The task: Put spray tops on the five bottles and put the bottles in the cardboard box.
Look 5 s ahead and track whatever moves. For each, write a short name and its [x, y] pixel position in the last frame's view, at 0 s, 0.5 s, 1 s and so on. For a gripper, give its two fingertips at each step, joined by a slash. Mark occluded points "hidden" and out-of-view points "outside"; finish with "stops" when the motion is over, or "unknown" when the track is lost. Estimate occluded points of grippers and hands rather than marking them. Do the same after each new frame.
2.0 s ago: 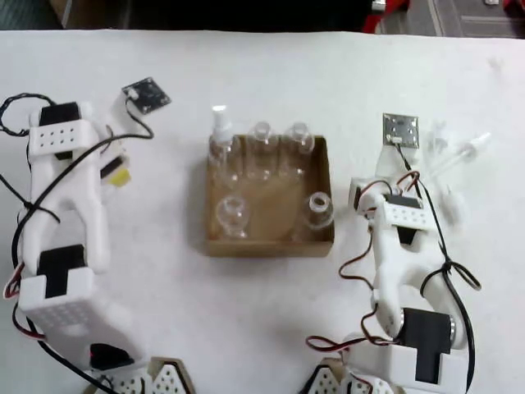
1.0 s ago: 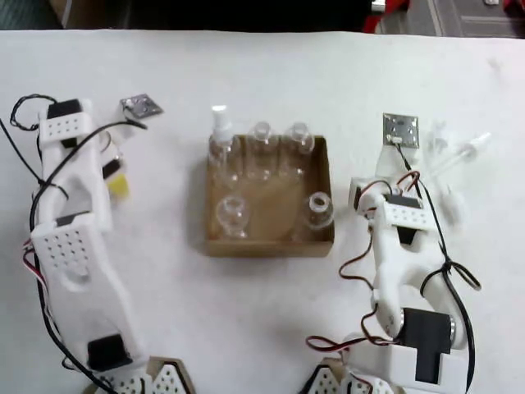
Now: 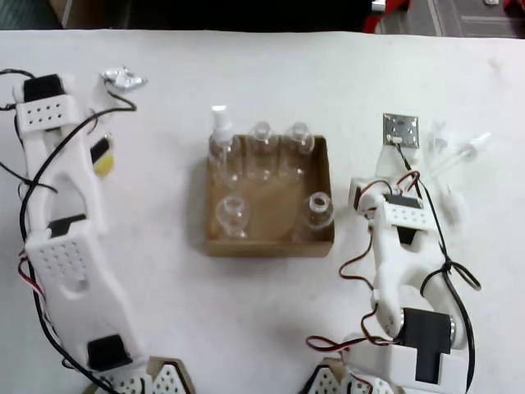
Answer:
white spray top: hidden hidden hidden hidden hidden hidden [138, 150] [167, 128] [209, 124] [230, 133] [223, 140]
left gripper: [94, 176]/[109, 170] [87, 149]/[105, 144] [103, 145]/[122, 145] [116, 133]/[136, 136] [100, 134]/[123, 138] [99, 146]/[125, 150] [125, 132]/[150, 140] [161, 95]/[187, 104] [209, 89]/[232, 98] [232, 101]/[254, 111] [223, 109]/[246, 118]

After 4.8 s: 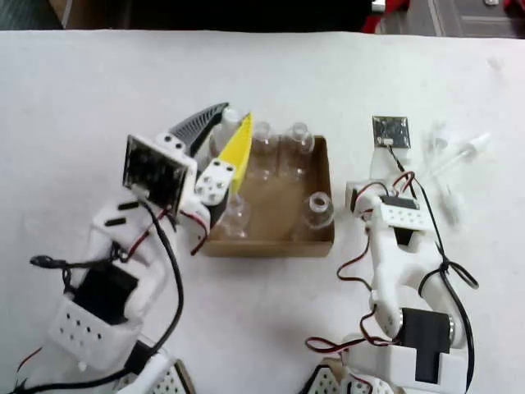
white spray top: [227, 135] [216, 146] [219, 150] [230, 163] [240, 177] [240, 186] [239, 193] stops
left gripper: [229, 103]/[251, 112] [215, 117]/[238, 126] [220, 121]/[241, 132] [231, 136]/[252, 146] [242, 154]/[262, 163] [244, 162]/[264, 172] [240, 166]/[267, 177] [188, 150]/[240, 160] [110, 142]/[168, 140] [86, 175]/[133, 162] [130, 179]/[171, 176]

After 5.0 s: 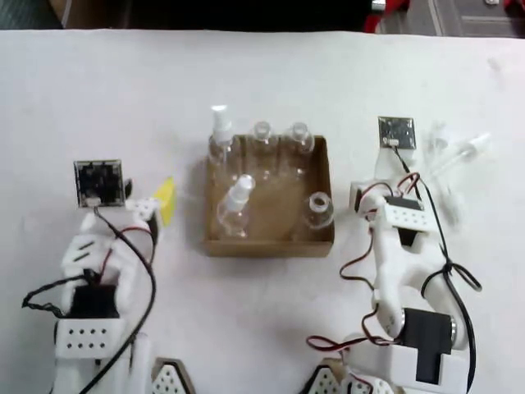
right gripper: [378, 208]/[398, 208] [378, 208]/[398, 208] [378, 208]/[398, 208] [388, 196]/[409, 197] [383, 179]/[405, 180] [334, 180]/[357, 175] [286, 181]/[308, 170] [291, 168]/[315, 158] [331, 146]/[359, 140] [371, 123]/[404, 123] [402, 136]/[432, 140]

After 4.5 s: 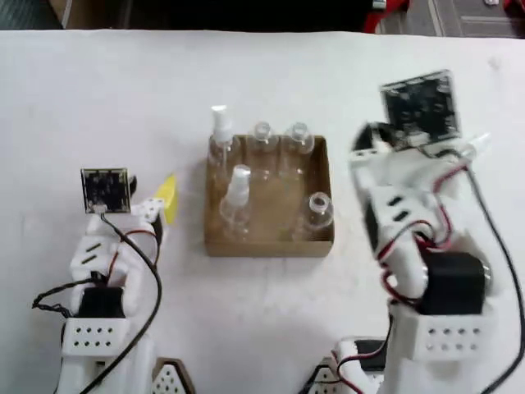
white spray top: [465, 152] hidden hidden hidden hidden hidden [485, 227] [485, 224] [486, 220] stops
right gripper: [371, 123]/[404, 123] [402, 136]/[432, 140] [433, 148]/[460, 158] [463, 161]/[489, 175] [461, 172]/[483, 185] [459, 181]/[477, 193] [454, 179]/[470, 186] [446, 165]/[465, 172] [439, 151]/[461, 158] [431, 143]/[456, 150] [421, 159]/[448, 163]

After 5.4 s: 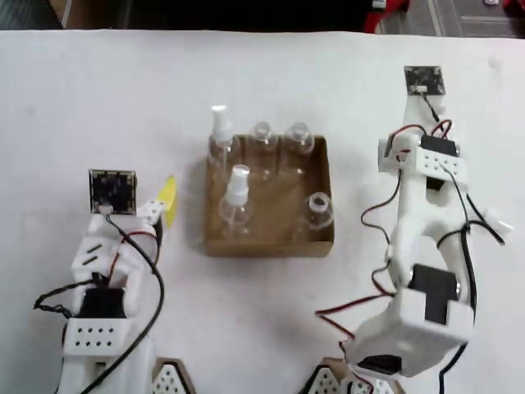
right gripper: [404, 172]/[433, 172] [409, 165]/[437, 169] [415, 159]/[442, 167] [421, 153]/[446, 165] [432, 155]/[447, 163] [444, 147]/[458, 153] [470, 131]/[485, 138] [447, 155]/[465, 160] [420, 182]/[440, 184] [395, 203]/[417, 203] [379, 202]/[403, 199]

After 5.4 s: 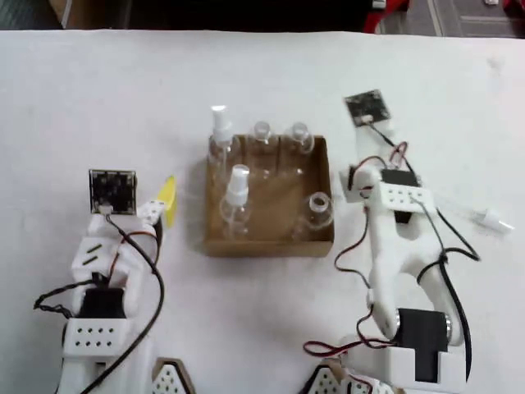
white spray top: [238, 188] [238, 188] [238, 188] [236, 188] [228, 189] [217, 190] stops
white spray top: [336, 190] [338, 195] [340, 197] [339, 197] [332, 197] [324, 197] [324, 195] [325, 196] [328, 197] [331, 195] [333, 195]
cardboard box: [269, 197] [269, 197] [269, 197] [267, 197] [260, 197] [251, 199] stops
clear bottle with spray top: [224, 149] [224, 149] [224, 149] [221, 149] [214, 150] [206, 152] stops
clear bottle: [262, 151] [262, 151] [262, 151] [259, 151] [253, 151] [244, 152] stops
clear bottle: [296, 151] [296, 151] [296, 151] [294, 151] [286, 151] [279, 152] stops
clear bottle: [235, 218] [235, 218] [235, 218] [235, 218] [226, 218] [217, 219] stops
clear bottle: [314, 218] [314, 218] [314, 217] [313, 217] [306, 217] [297, 218] stops
right gripper: [367, 201]/[391, 195] [353, 195]/[385, 190] [348, 194]/[385, 190] [345, 194]/[383, 190] [339, 194]/[377, 190] [331, 194]/[367, 190] [356, 197]/[390, 196] [355, 190]/[386, 189] [342, 191]/[374, 189] stops

